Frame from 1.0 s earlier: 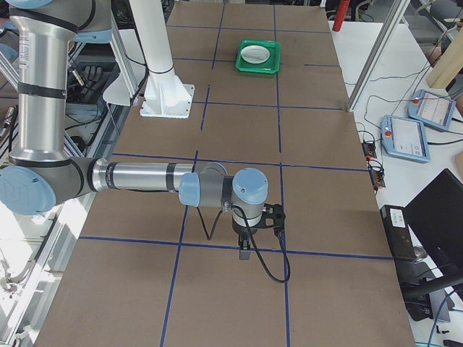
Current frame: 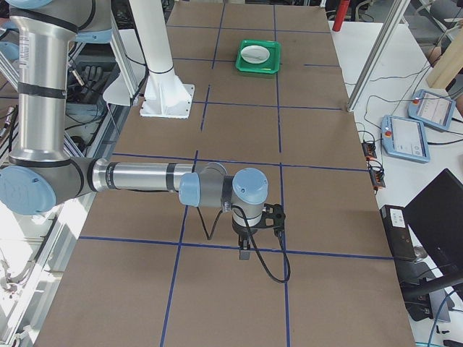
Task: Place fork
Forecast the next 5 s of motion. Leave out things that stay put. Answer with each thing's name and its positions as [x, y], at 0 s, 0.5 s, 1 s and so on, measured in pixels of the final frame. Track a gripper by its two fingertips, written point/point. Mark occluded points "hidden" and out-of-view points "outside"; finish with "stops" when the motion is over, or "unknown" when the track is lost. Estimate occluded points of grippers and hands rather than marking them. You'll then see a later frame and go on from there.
right gripper: outside [267, 18]/[267, 16] [264, 30]/[264, 28] [261, 44]/[262, 41] [258, 57]/[259, 54] [258, 59]/[258, 56] [258, 59]/[258, 57] [258, 59]/[258, 57] [258, 59]/[258, 57] [259, 56]/[259, 54] [260, 53]/[260, 51]

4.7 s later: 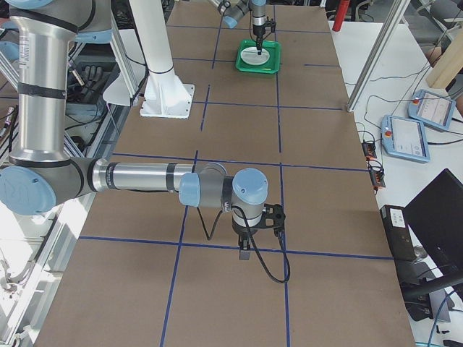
right gripper: [259, 55]/[260, 53] [260, 51]/[261, 49] [261, 47]/[261, 45] [262, 45]/[262, 43] [262, 46]/[262, 43] [264, 41]/[264, 38] outside outside outside outside outside

